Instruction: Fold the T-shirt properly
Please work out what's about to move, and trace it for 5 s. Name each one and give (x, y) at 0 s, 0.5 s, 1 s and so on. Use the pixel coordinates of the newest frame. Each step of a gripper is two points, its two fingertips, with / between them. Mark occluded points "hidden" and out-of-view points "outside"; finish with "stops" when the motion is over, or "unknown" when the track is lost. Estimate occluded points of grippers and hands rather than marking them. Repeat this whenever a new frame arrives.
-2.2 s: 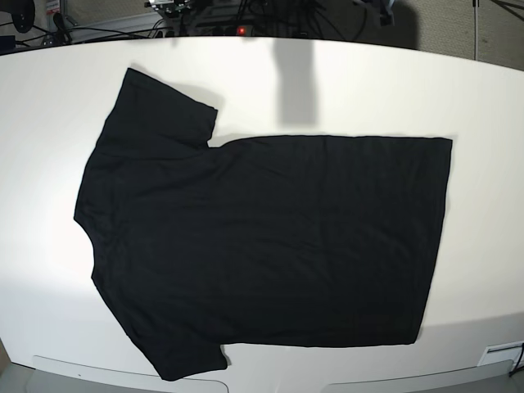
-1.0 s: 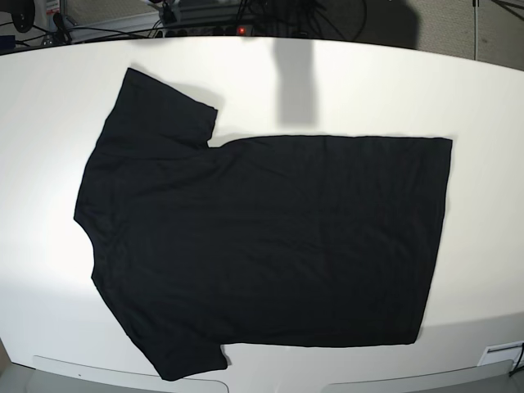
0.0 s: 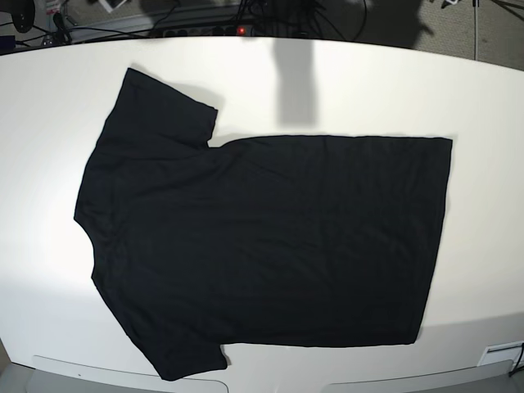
black T-shirt: (249, 233) (249, 233) (249, 233) (249, 233) (249, 233) (249, 233) (249, 233) (249, 233) (249, 233) (256, 231) (264, 228)
robot's left gripper: (430, 1)/outside (451, 68)/(443, 60) (438, 98)/(430, 87) (436, 101)/(428, 90) (434, 125)/(428, 113) (433, 140)/(429, 130) (458, 119)/(456, 111) (418, 124)/(415, 109) (424, 142)/(422, 128) (428, 135)/(428, 134) (440, 135)/(440, 134)
robot's right gripper: outside (122, 64)/(107, 81) (116, 80)/(104, 112) (111, 81)/(100, 110) (116, 78)/(103, 106) (118, 72)/(103, 100) (116, 82)/(100, 109) (115, 90)/(99, 117) (114, 89)/(98, 116) (114, 89)/(98, 116) (123, 86)/(108, 114)

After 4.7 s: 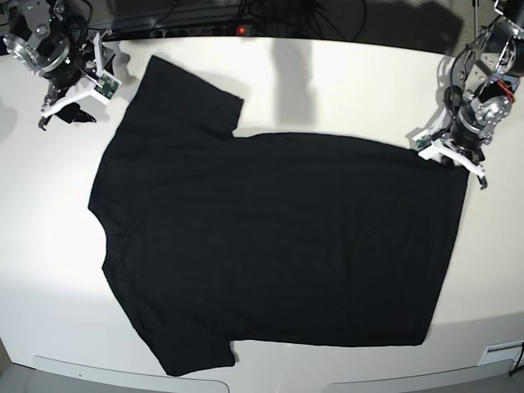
black T-shirt: (264, 228) (264, 228) (259, 225) (259, 227) (259, 212) (260, 197) (258, 209) (260, 224) (261, 233) stops
robot's left gripper: (440, 134)/(440, 133) (437, 136)/(437, 135) (415, 135)/(415, 134) (414, 134)/(414, 133) (402, 117)/(401, 116) (418, 93)/(417, 92) (439, 146)/(438, 145) (428, 183)/(427, 183) (430, 199)/(429, 199) (425, 201)/(424, 200) (449, 203)/(434, 197)
robot's right gripper: (115, 89)/(99, 116) (128, 75)/(119, 104) (135, 82)/(129, 109) (154, 93)/(152, 107) (142, 104)/(142, 105) (122, 88)/(122, 89) (117, 120)/(116, 121) (115, 161)/(115, 162) (114, 197)/(113, 197) (117, 216)/(117, 216) (128, 218)/(114, 230)

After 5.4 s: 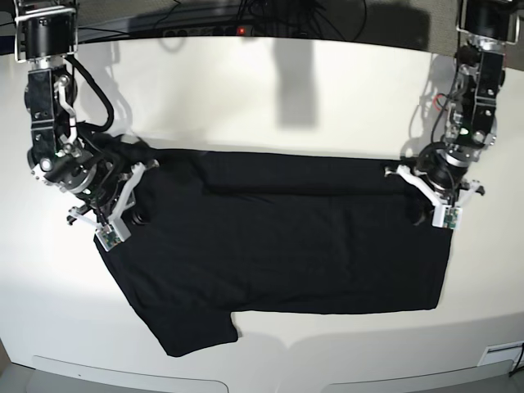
black T-shirt: (264, 236) (264, 235) (266, 215) (267, 177) (267, 149) (267, 143) stops
robot's left gripper: (408, 219)/(408, 219) (415, 199)/(414, 199) (413, 170)/(412, 170) (414, 116)/(414, 116) (426, 92)/(426, 92) (463, 131)/(463, 131) (495, 211)/(486, 211) (467, 236)/(458, 237) (461, 220)/(452, 221) (441, 214)/(432, 214) (434, 218)/(433, 218)
robot's right gripper: (152, 226)/(152, 226) (141, 203)/(141, 203) (151, 155)/(151, 155) (143, 95)/(143, 95) (134, 83)/(134, 84) (98, 115)/(98, 115) (93, 160)/(92, 160) (94, 170)/(94, 170) (93, 172)/(93, 172) (90, 189)/(90, 189) (103, 211)/(81, 218)

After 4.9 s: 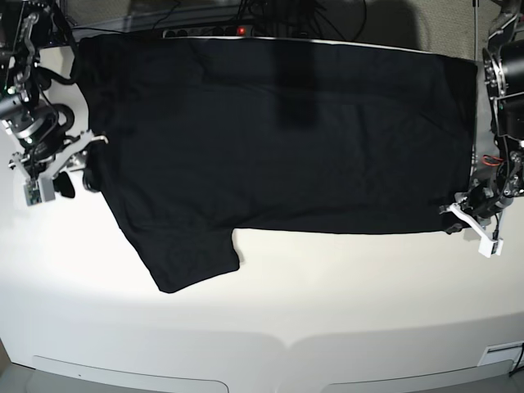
black T-shirt: (267, 143) (267, 143) (267, 143) (267, 143) (267, 146) (267, 147) (271, 144) (274, 129) (276, 109) (277, 101) (280, 96)
robot's left gripper: (435, 217)/(434, 217) (429, 220)/(429, 220) (429, 221)/(428, 221) (429, 221)/(428, 221) (429, 222)/(429, 222) (430, 227)/(429, 228) (446, 236)/(445, 236) (453, 207)/(452, 207) (466, 163)/(465, 163) (462, 129)/(461, 129) (480, 131)/(479, 131)
robot's right gripper: (101, 197)/(81, 205) (138, 250)/(119, 257) (135, 269)/(118, 274) (154, 255)/(137, 261) (152, 251)/(151, 251) (164, 255)/(163, 256) (151, 256)/(151, 256) (121, 216)/(120, 216) (113, 159)/(112, 159) (116, 120)/(115, 121) (116, 116)/(114, 116)

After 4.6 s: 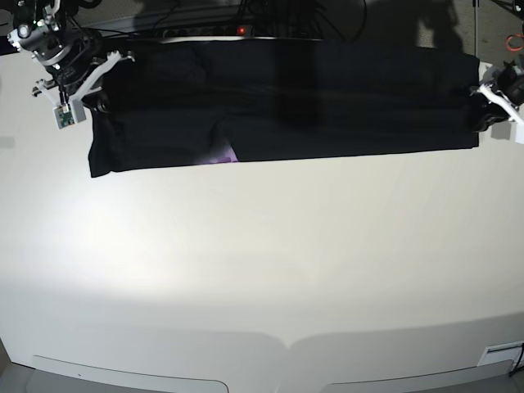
black T-shirt: (278, 100) (281, 95) (283, 94) (283, 94) (283, 94) (283, 95) (295, 97) (322, 106) (292, 103) (262, 101) (251, 101)
robot's left gripper: (464, 129)/(463, 129) (478, 129)/(477, 129) (492, 132)/(479, 130) (507, 127)/(496, 127) (489, 103)/(479, 106) (466, 108)/(458, 111) (477, 117)/(476, 118) (500, 145)/(498, 146) (417, 135)/(416, 135) (329, 121)/(327, 121) (269, 126)/(259, 120)
robot's right gripper: (115, 119)/(114, 119) (116, 113)/(115, 113) (127, 104)/(103, 114) (151, 108)/(127, 120) (190, 123)/(167, 140) (187, 130)/(164, 146) (190, 138)/(167, 155) (213, 129)/(189, 147) stops

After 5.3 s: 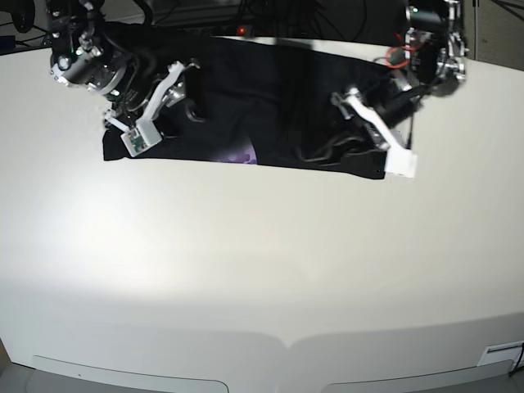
black T-shirt: (251, 101) (251, 101) (256, 103) (264, 106) (265, 106) (263, 106) (251, 110) (267, 112) (310, 116) (329, 117) (334, 115)
robot's left gripper: (303, 154)/(291, 146) (355, 142)/(339, 134) (371, 146)/(355, 140) (387, 145)/(372, 140) (387, 145)/(372, 140) (387, 145)/(371, 140) (372, 138)/(358, 132) (373, 137)/(358, 131) (371, 133)/(358, 128) (368, 134)/(355, 129) (382, 130)/(368, 123)
robot's right gripper: (209, 128)/(186, 144) (152, 113)/(131, 125) (116, 99)/(95, 108) (114, 105)/(97, 108) (160, 103)/(143, 110) (171, 104)/(168, 105) (128, 127)/(127, 127) (183, 139)/(182, 140) (321, 140)/(319, 142) (390, 128)/(388, 130) (410, 131)/(397, 146)

